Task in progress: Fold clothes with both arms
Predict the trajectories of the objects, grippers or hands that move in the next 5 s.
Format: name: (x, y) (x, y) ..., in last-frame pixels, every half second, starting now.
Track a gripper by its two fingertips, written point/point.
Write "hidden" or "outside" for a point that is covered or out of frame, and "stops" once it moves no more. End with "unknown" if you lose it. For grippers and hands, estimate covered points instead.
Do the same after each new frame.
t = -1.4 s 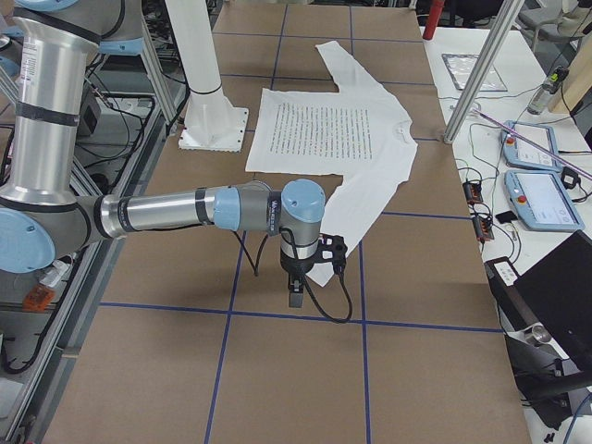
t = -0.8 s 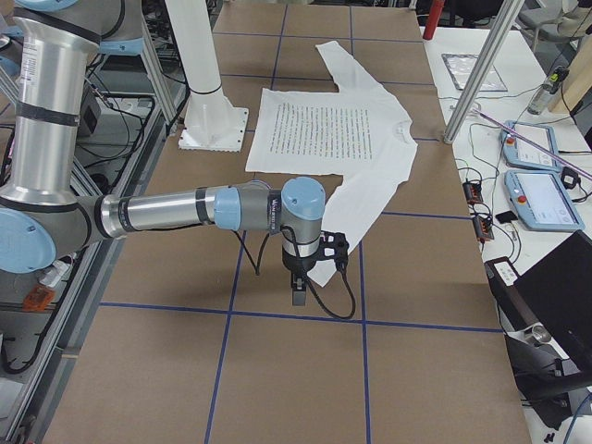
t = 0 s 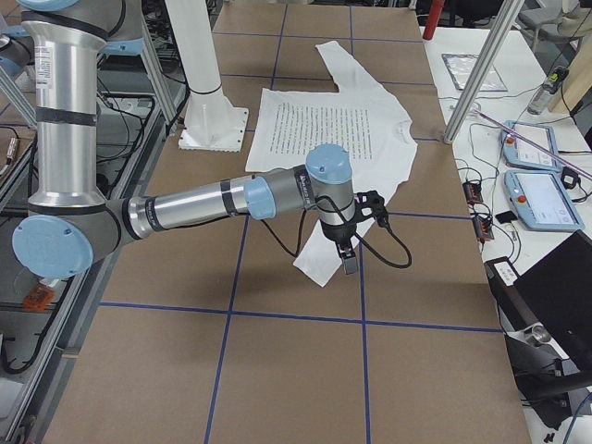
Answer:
robot's right gripper: (341, 241)/(352, 269) (341, 228)/(350, 256) (332, 221)/(330, 246) (316, 235)/(310, 258) (310, 248)/(304, 268) (308, 254)/(302, 272) (307, 260)/(303, 278) (307, 265)/(305, 270) (310, 251)/(310, 252) (335, 223)/(334, 224) (375, 169)/(375, 170)

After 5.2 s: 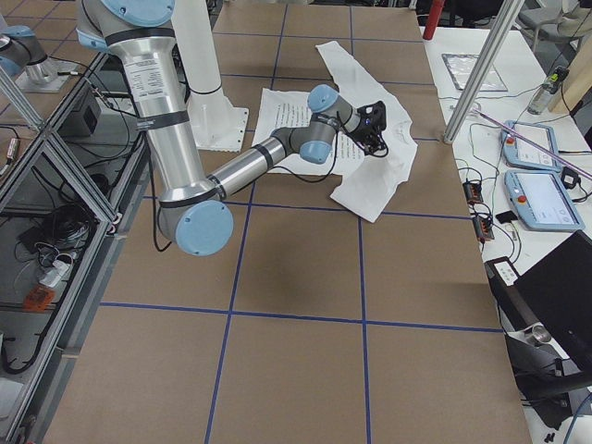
robot's left gripper: outside outside outside outside outside outside outside outside outside outside (339, 10)/(334, 17)
robot's right gripper: (383, 143)/(383, 144) (381, 94)/(381, 94) (366, 83)/(366, 84) (356, 80)/(357, 81) (352, 84)/(352, 84) (346, 85)/(346, 86) (341, 79)/(342, 86) (341, 74)/(343, 88) (364, 79)/(364, 92) (391, 101)/(395, 116) (393, 145)/(400, 164)

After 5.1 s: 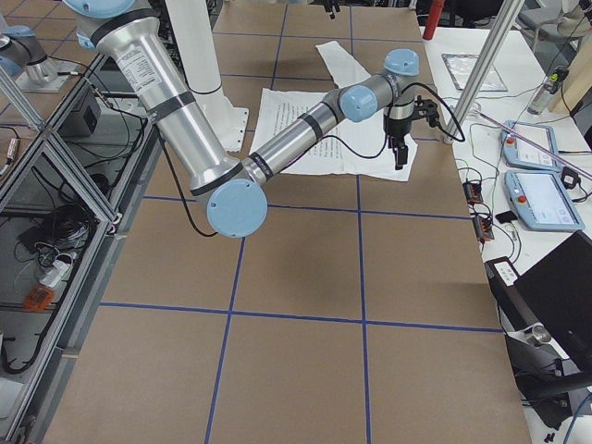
robot's left gripper: (338, 13)/(333, 20) (327, 29)/(322, 37) (323, 39)/(317, 47) (320, 46)/(317, 50) (319, 47)/(316, 51) (320, 48)/(320, 49) (328, 47)/(328, 47) (350, 50)/(350, 50) (373, 66)/(373, 66) (373, 88)/(373, 88) (355, 108)/(355, 108)
robot's right gripper: (392, 149)/(399, 168) (385, 154)/(392, 175) stops

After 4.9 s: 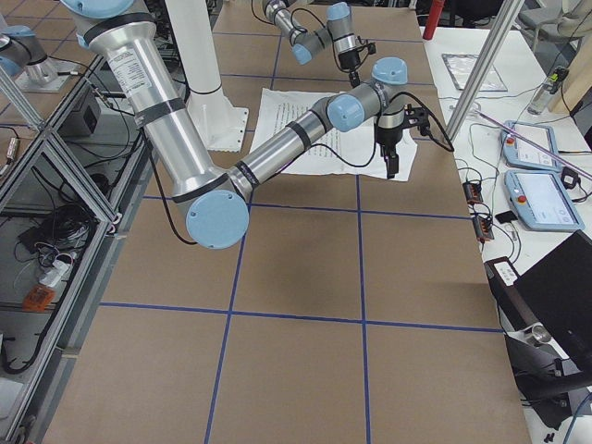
robot's left gripper: (357, 105)/(357, 105) (338, 122)/(338, 122) (327, 135)/(326, 135) (332, 127)/(328, 131) (351, 107)/(346, 113) (363, 70)/(355, 76) (362, 56)/(352, 62) stops
robot's right gripper: (384, 157)/(390, 178) (384, 157)/(390, 178) (384, 157)/(390, 178) (383, 155)/(389, 175) (379, 145)/(384, 165) (372, 132)/(374, 147) (368, 122)/(368, 134) (355, 119)/(354, 130) (345, 125)/(344, 133) (341, 132)/(341, 139) (343, 144)/(346, 147)

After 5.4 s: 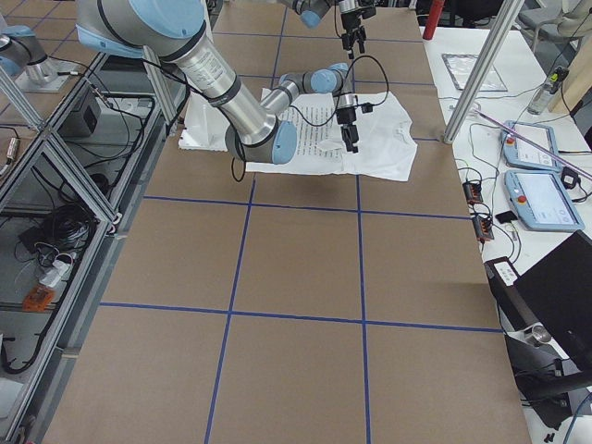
robot's left gripper: (362, 55)/(352, 61) (362, 55)/(352, 60) (362, 55)/(352, 60) (362, 55)/(352, 61) (362, 55)/(352, 61) (361, 55)/(352, 61) (361, 55)/(352, 61) (361, 55)/(352, 61) (361, 55)/(352, 61) (360, 55)/(351, 60) (339, 58)/(332, 62)
robot's right gripper: (353, 156)/(360, 157) (364, 163)/(373, 164) (359, 141)/(363, 149) (346, 135)/(348, 143) (342, 139)/(343, 145) (339, 144)/(340, 146) (345, 148)/(345, 148) (350, 158)/(350, 158) (352, 146)/(356, 153) (342, 120)/(346, 135) (330, 123)/(332, 140)

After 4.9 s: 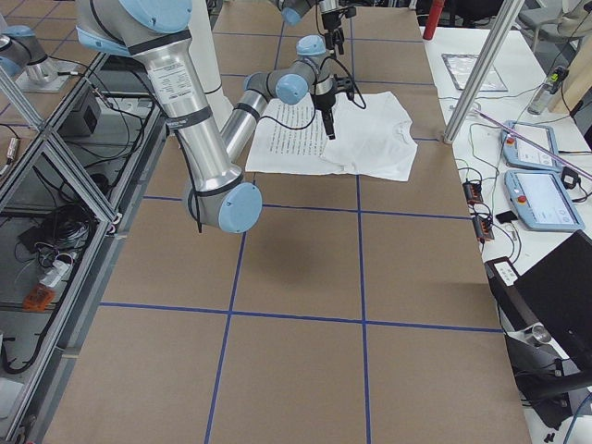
robot's left gripper: (343, 56)/(336, 60) (312, 66)/(307, 71) (291, 74)/(288, 80) (275, 83)/(273, 89) (266, 86)/(266, 94) (266, 89)/(265, 95) stops
robot's right gripper: (331, 122)/(333, 138) (312, 131)/(310, 148) (287, 139)/(284, 156) (277, 149)/(273, 167) (275, 150)/(271, 168) (275, 151)/(271, 168) (275, 150)/(271, 168) (270, 149)/(266, 167) (259, 156)/(254, 171) (255, 159)/(250, 172) (253, 164)/(249, 173)

